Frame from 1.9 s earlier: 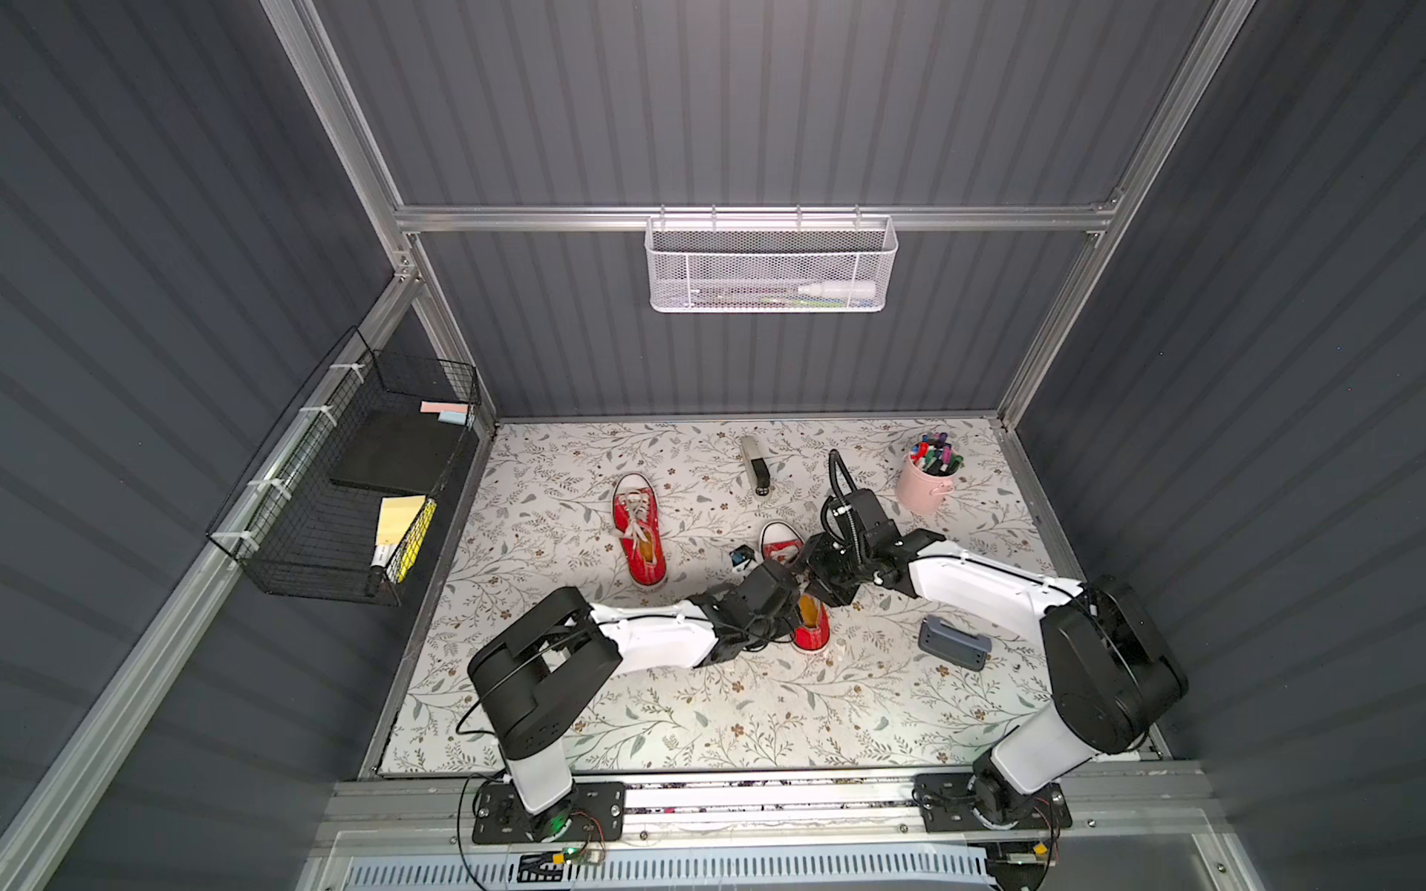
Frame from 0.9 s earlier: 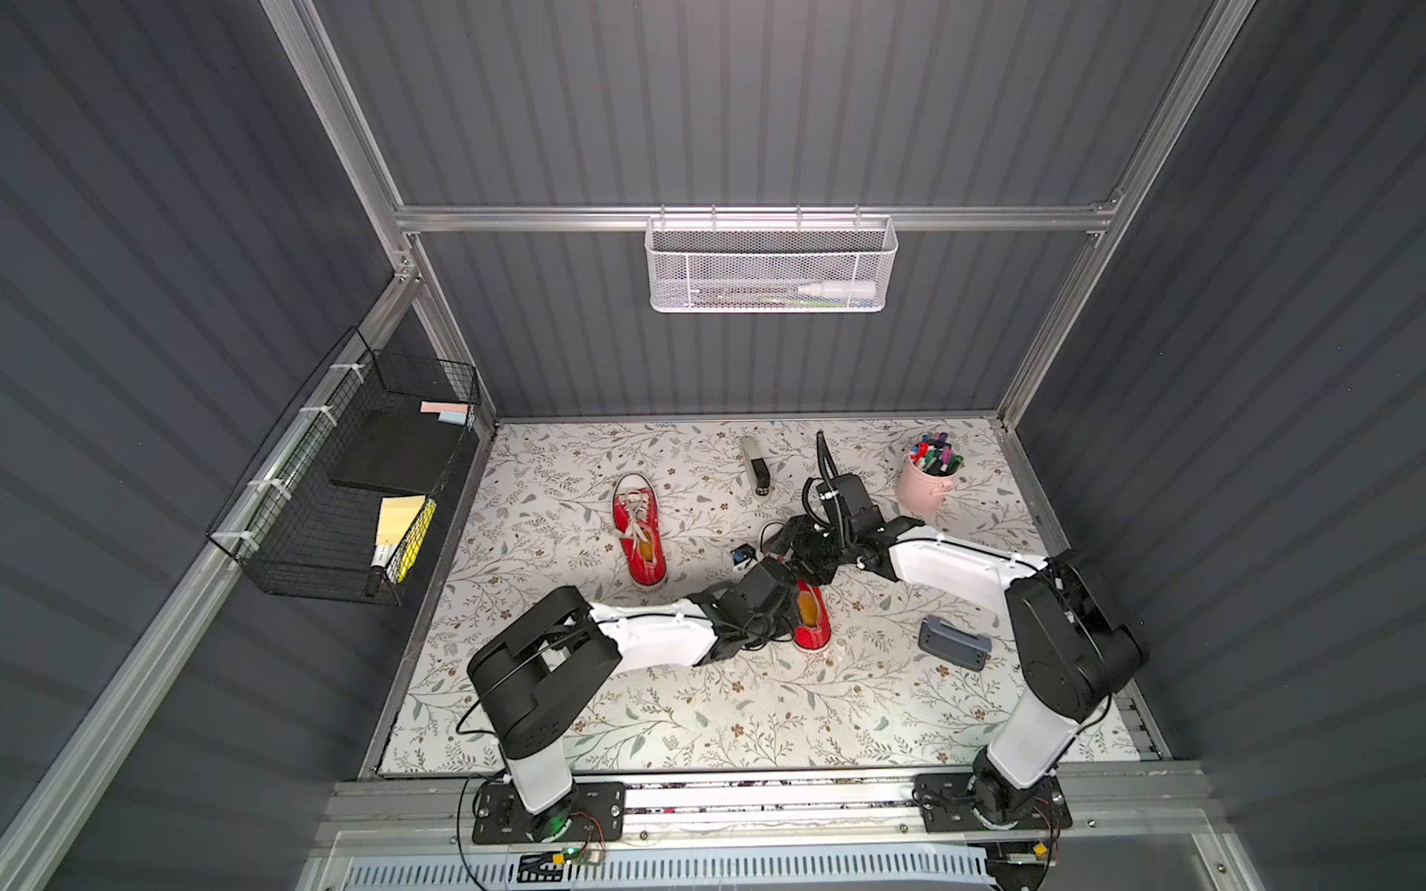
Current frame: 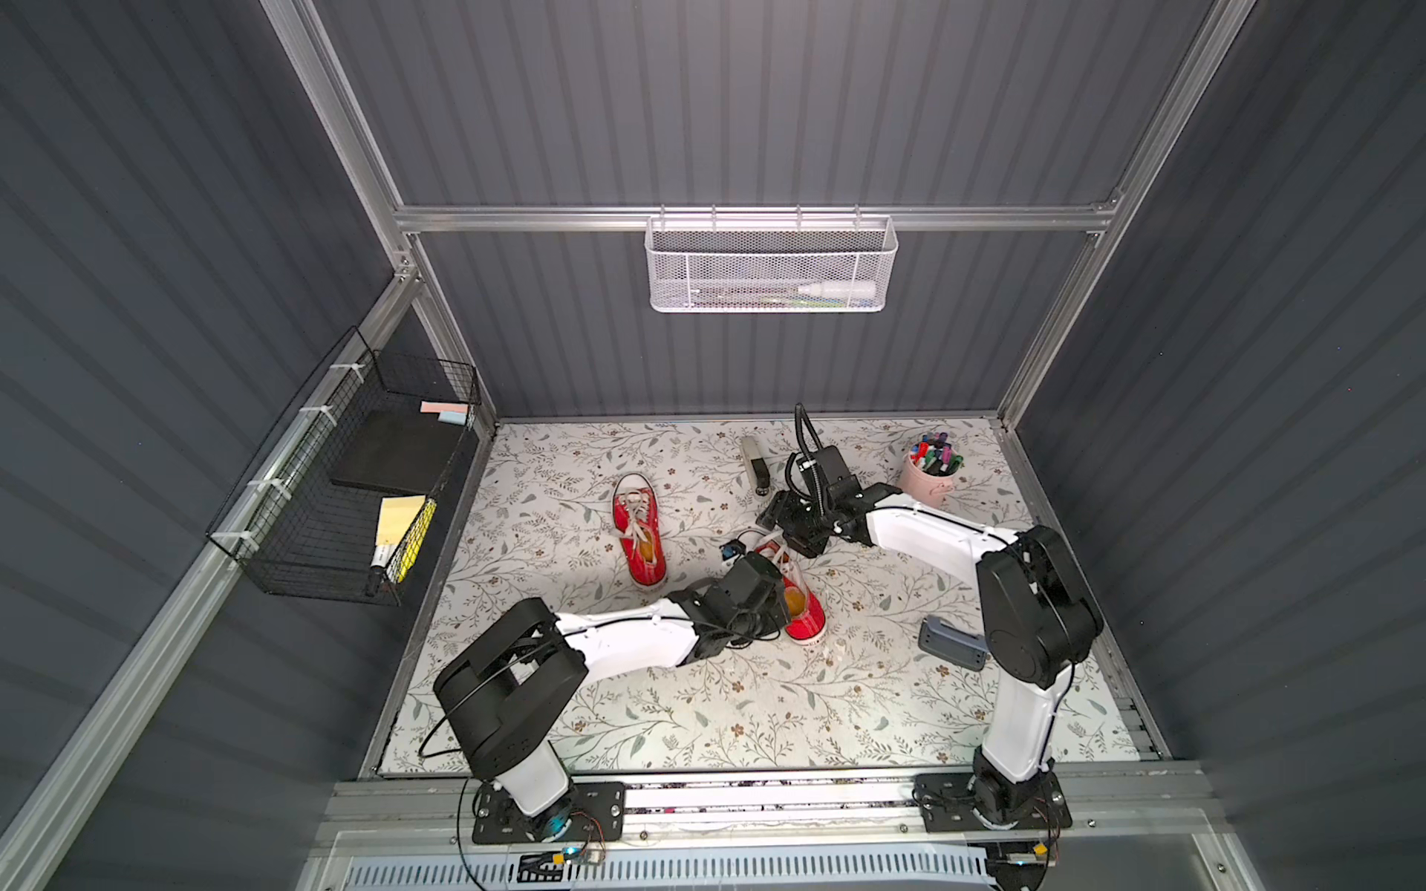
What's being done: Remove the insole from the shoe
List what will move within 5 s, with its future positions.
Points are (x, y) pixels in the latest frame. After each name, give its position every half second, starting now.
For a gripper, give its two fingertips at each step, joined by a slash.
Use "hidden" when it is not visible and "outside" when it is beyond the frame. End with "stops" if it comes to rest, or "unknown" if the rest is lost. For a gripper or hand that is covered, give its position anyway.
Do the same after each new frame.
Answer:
red sneaker: (789, 586) (793, 605) (797, 616) (800, 615) (800, 615) (796, 615) stops
yellow insole: (789, 588) (793, 609) (798, 621) (802, 619) (802, 619) (797, 619) (788, 621) stops
robot's left gripper: (784, 613)/(786, 612) (786, 642)/(788, 642) (790, 641)/(791, 641) (793, 637)/(795, 637) (793, 638)/(794, 637) (789, 636)/(790, 636) (766, 641)/(779, 635) (762, 597)/(795, 591) (756, 596)/(789, 592) (758, 583)/(793, 576) (711, 565)/(747, 546)
robot's right gripper: (759, 519)/(784, 537) (759, 495)/(787, 517) (788, 522)/(814, 535) (801, 578)/(816, 579) (790, 576)/(799, 577) (795, 569)/(795, 569) (798, 582)/(798, 582) (796, 581)/(796, 581) (796, 581)/(796, 581) (804, 588)/(804, 589) (819, 604)/(819, 604)

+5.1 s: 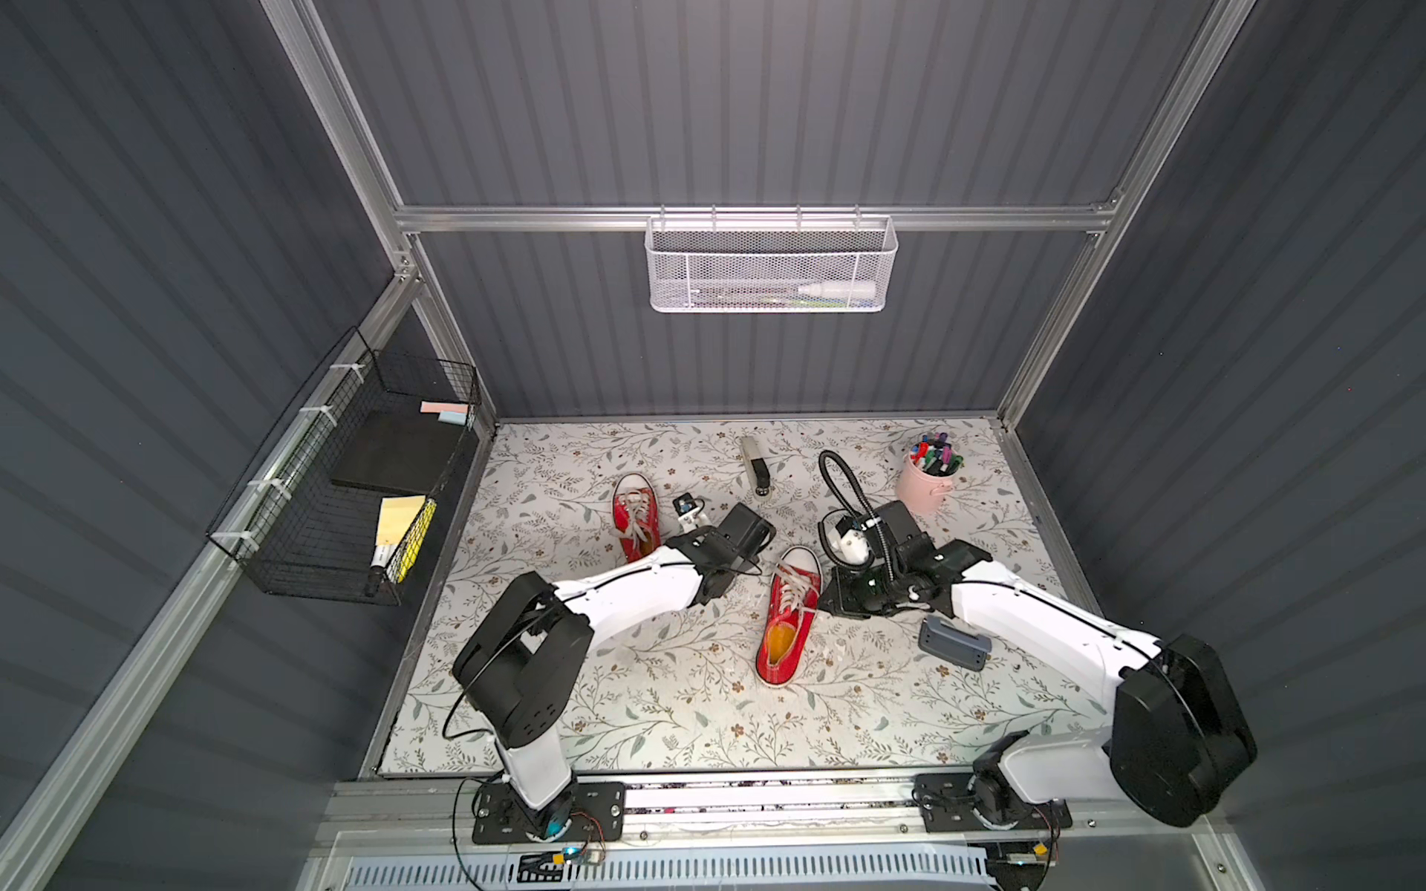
red sneaker: (787, 617) (787, 617) (787, 617) (802, 590) stops
yellow insole: (784, 621) (784, 621) (784, 621) (800, 595) (814, 584) stops
robot's left gripper: (699, 564)/(735, 544) (734, 616)/(776, 614) (752, 635)/(775, 638) (787, 604)/(788, 604) (815, 597)/(816, 596) (814, 599)/(815, 598) (812, 602)/(813, 601) (811, 602)/(812, 601) (804, 606)/(806, 605) (771, 611)/(804, 614) (776, 641)/(809, 657)
robot's right gripper: (820, 605)/(820, 605) (806, 594)/(829, 597) (821, 599)/(844, 602) (838, 578)/(852, 583) (824, 600)/(830, 602) (825, 608)/(838, 610) (817, 615)/(836, 613) (829, 612)/(829, 612) (817, 602)/(817, 602) stops

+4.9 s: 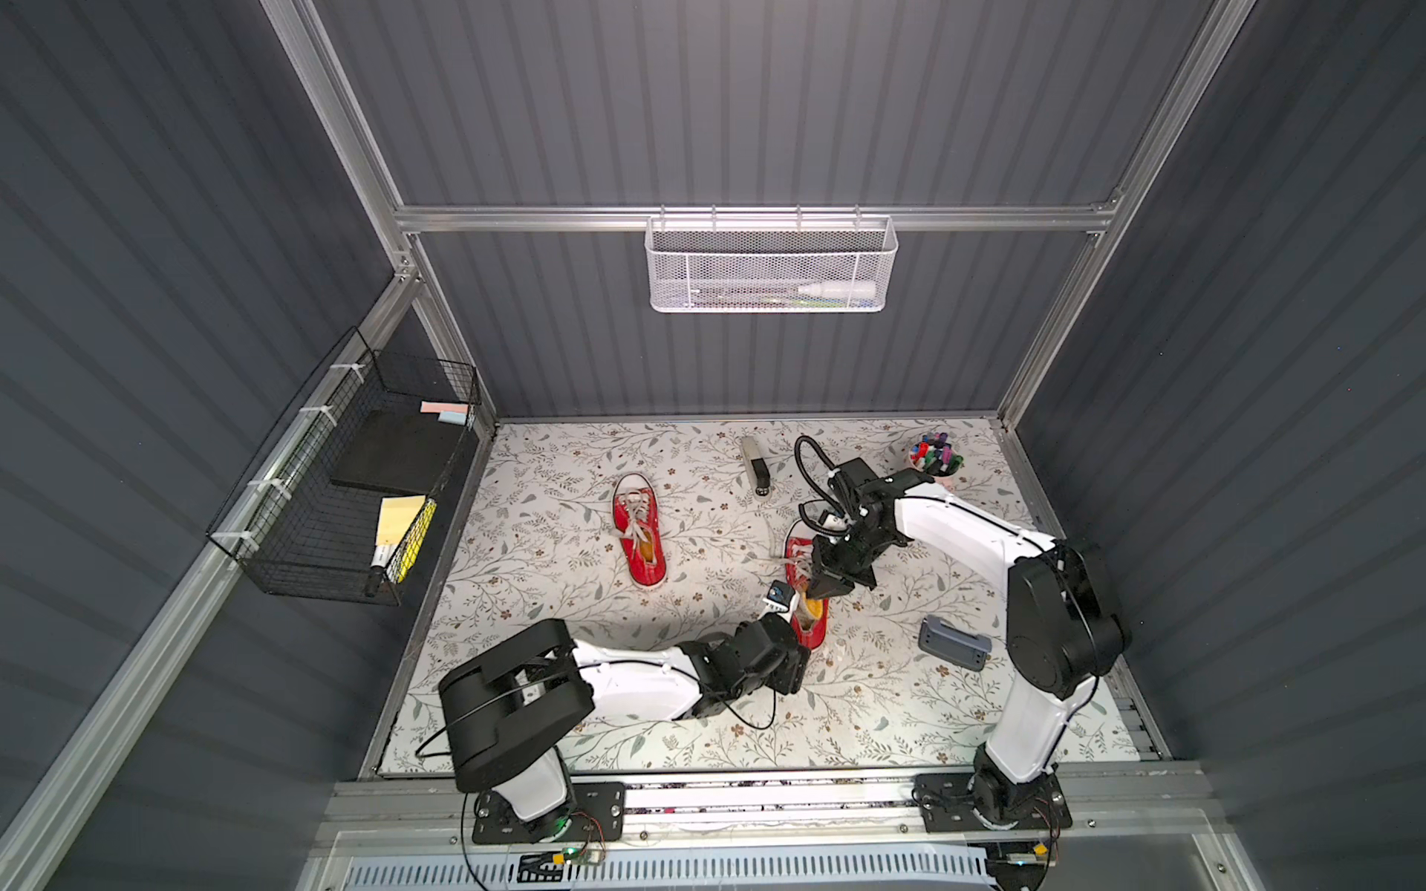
red sneaker: (807, 584) (805, 575) (804, 572) (806, 571) (807, 570) (805, 570) (802, 568) (785, 545) stops
yellow insole: (809, 588) (810, 581) (815, 584) (831, 598) (878, 595) stops
robot's left gripper: (775, 638)/(810, 653) (791, 629)/(819, 642) (776, 630)/(809, 642) (771, 614)/(802, 613) (784, 608)/(815, 599) (800, 589)/(821, 582) (796, 584)/(800, 583) (771, 554)/(772, 553) (765, 547)/(785, 545) (669, 513)/(702, 505) (620, 550)/(648, 541)
robot's right gripper: (808, 597)/(808, 597) (812, 594)/(813, 594) (823, 604)/(823, 604) (849, 626)/(850, 626) (895, 612)/(895, 612) (870, 606)/(871, 606) (861, 637)/(892, 637) (865, 584)/(901, 585) (867, 602)/(904, 604) (845, 586)/(875, 589) (842, 584)/(870, 587)

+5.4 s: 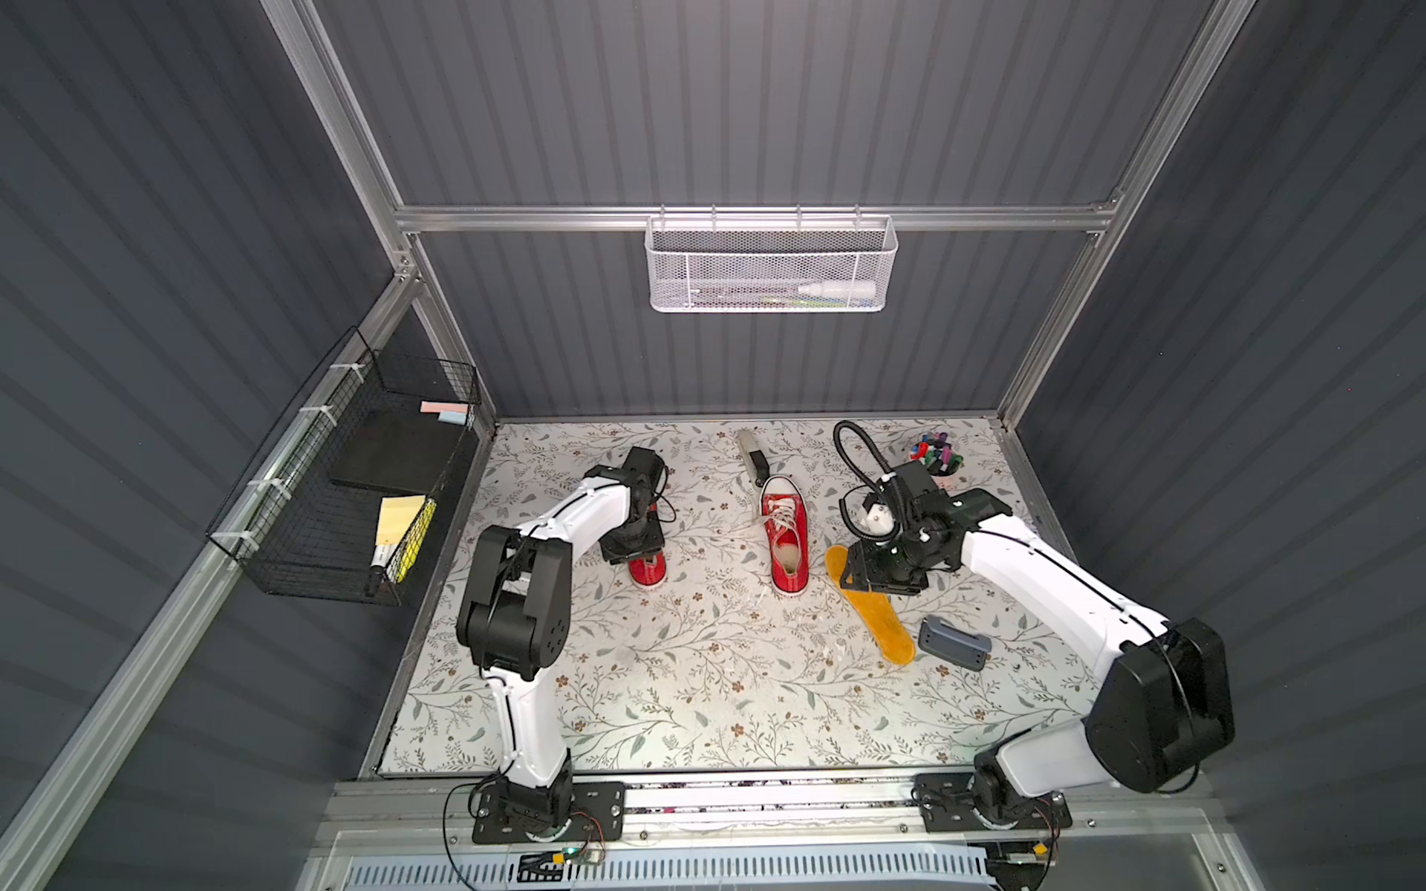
red sneaker: (639, 530) (661, 560) (701, 611) (716, 613) stops
robot's left gripper: (625, 559)/(645, 553) (631, 572)/(632, 571) (683, 638)/(684, 638) (699, 640)/(719, 636) (672, 628)/(697, 619) (692, 632)/(708, 627) (706, 625)/(713, 624) (711, 620)/(711, 620) (714, 606)/(715, 605) (714, 597)/(715, 597) (694, 592)/(694, 592)
robot's right gripper: (842, 584)/(870, 587) (841, 585)/(869, 588) (836, 592)/(862, 594) (832, 591)/(857, 594) (784, 612)/(801, 611) (750, 614)/(765, 613) (751, 612)/(766, 612) (747, 616)/(765, 616) (724, 630)/(744, 630) (722, 627)/(733, 627) (740, 617)/(742, 617)

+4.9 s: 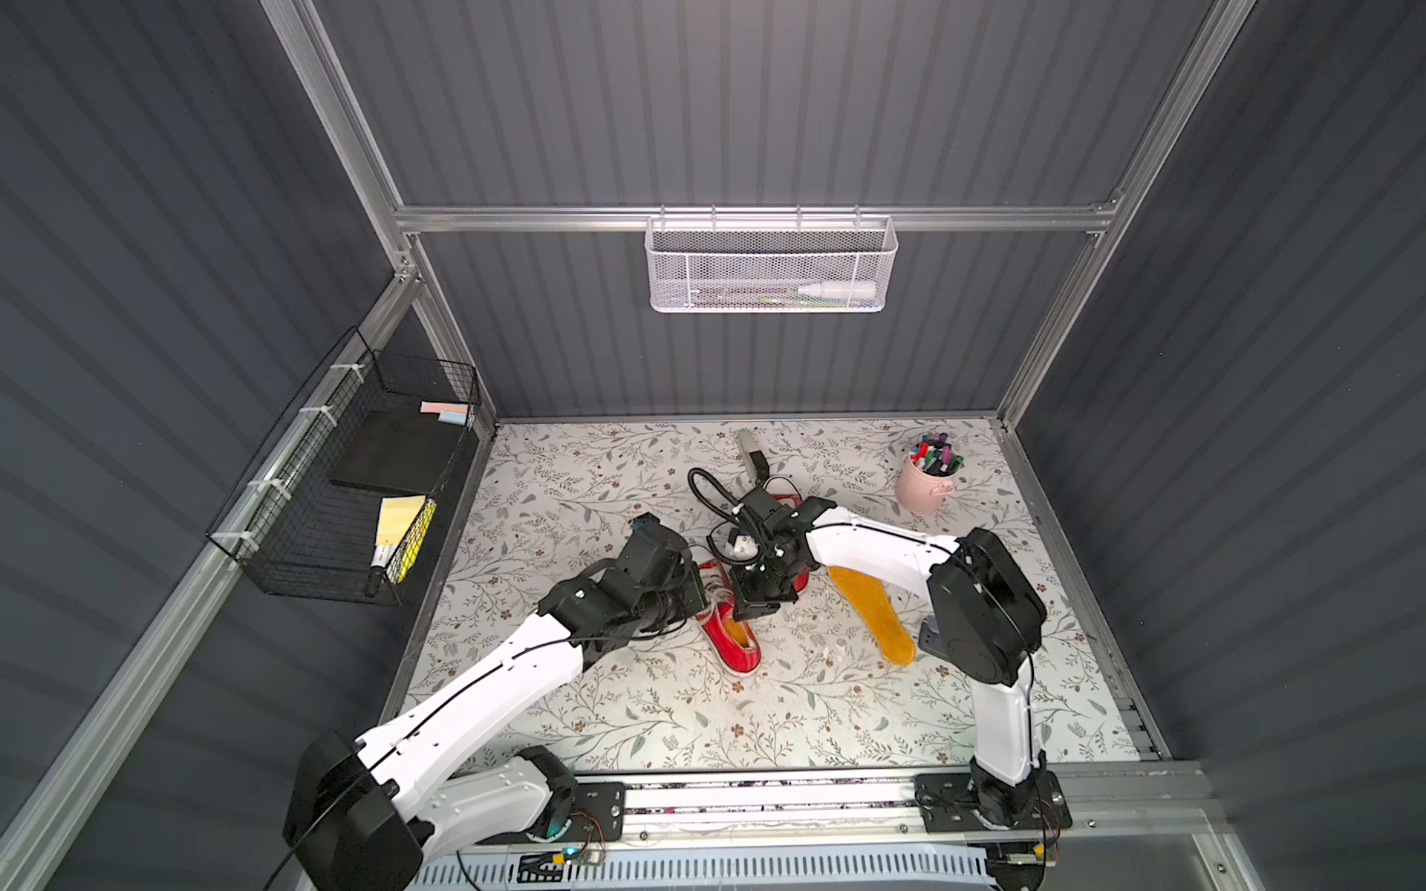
robot's left gripper: (698, 588)/(699, 588) (669, 552)/(670, 552) (615, 516)/(616, 516) (662, 579)/(663, 578) (653, 599)/(653, 598) (651, 602)/(651, 602) (648, 603)/(648, 603) (640, 614)/(640, 614) (637, 613)/(638, 612) (699, 524)/(699, 523) (721, 509)/(722, 509)
robot's right gripper: (736, 618)/(739, 618) (749, 614)/(750, 614) (757, 610)/(758, 610) (744, 602)/(765, 597) (728, 606)/(737, 595) (724, 603)/(733, 590) (723, 599)/(725, 597) (728, 549)/(728, 549) (732, 508)/(733, 508) (672, 562)/(679, 558) (752, 520)/(771, 516)

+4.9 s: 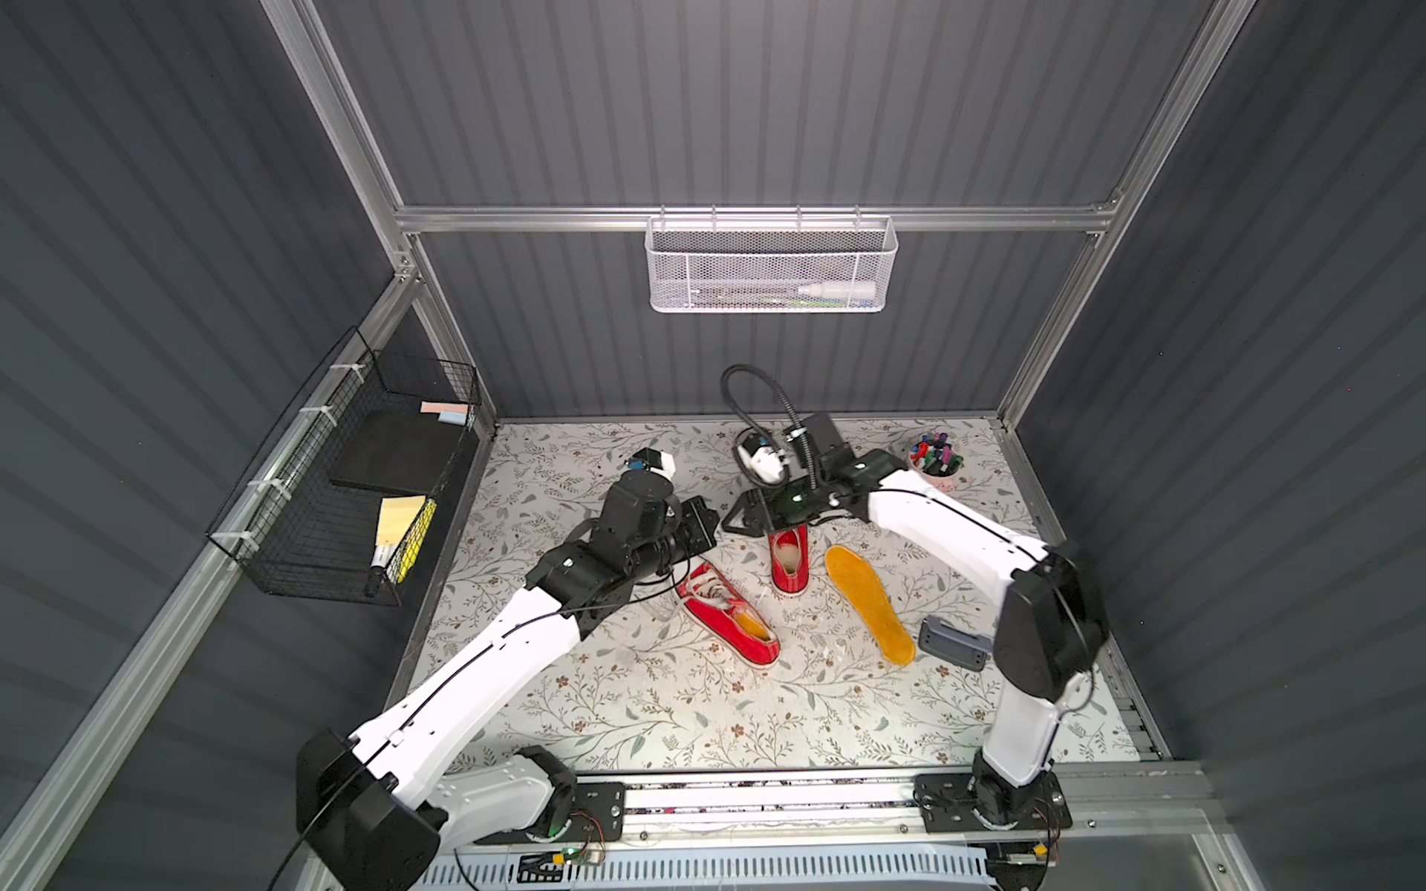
robot's left gripper: (715, 515)/(716, 515) (674, 511)/(718, 486) (594, 582)/(643, 550) (544, 559)/(591, 529) (584, 563)/(628, 539) (643, 567)/(683, 549) (654, 598)/(688, 585) (656, 605)/(688, 592) (639, 589)/(677, 576) (618, 573)/(654, 556) (653, 632)/(685, 614)
robot's right gripper: (722, 529)/(740, 525) (781, 581)/(799, 581) (731, 592)/(755, 606) (712, 588)/(734, 609) (708, 588)/(730, 611) (701, 585)/(722, 606) (688, 570)/(705, 587) (686, 564)/(703, 580) (735, 587)/(747, 585) (732, 611)/(753, 598) (737, 600)/(747, 594)

